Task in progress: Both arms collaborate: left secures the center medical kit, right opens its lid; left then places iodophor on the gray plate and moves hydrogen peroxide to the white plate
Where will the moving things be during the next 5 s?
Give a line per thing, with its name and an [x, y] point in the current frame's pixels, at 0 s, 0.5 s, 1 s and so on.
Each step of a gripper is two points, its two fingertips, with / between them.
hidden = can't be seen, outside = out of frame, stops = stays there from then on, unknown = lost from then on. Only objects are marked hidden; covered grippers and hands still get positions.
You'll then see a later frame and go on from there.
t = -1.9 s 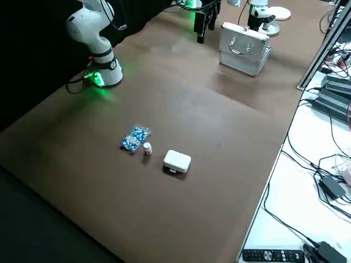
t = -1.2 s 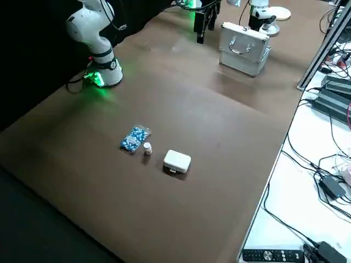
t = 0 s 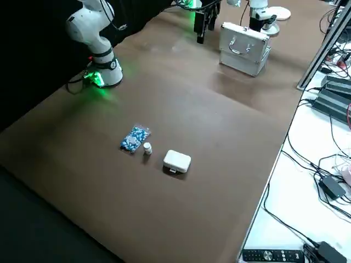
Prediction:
small white bottle with teal label: hidden hidden hidden hidden hidden [275, 11] [285, 3] [287, 0] [284, 0] [281, 0] [281, 2]
robot's left gripper: [252, 50]/[254, 47] [252, 50]/[254, 47] [252, 50]/[254, 47] [259, 35]/[259, 33] [264, 22]/[263, 20] [270, 11]/[269, 10] outside outside outside outside outside

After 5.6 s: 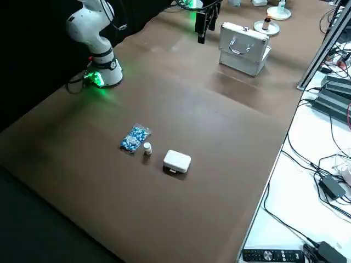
robot's left gripper: outside [284, 1]/[280, 1] [283, 2]/[279, 2] [287, 1]/[277, 0] outside outside outside outside outside outside outside

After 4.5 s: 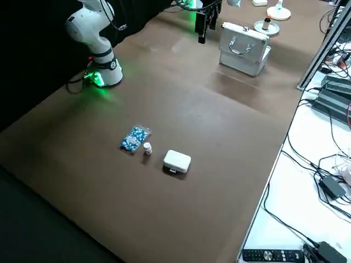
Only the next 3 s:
robot's right gripper: [202, 42]/[212, 30] [202, 42]/[212, 30] [202, 42]/[212, 30] [202, 42]/[212, 30] [202, 43]/[211, 30] [197, 46]/[209, 34] [193, 50]/[206, 37]

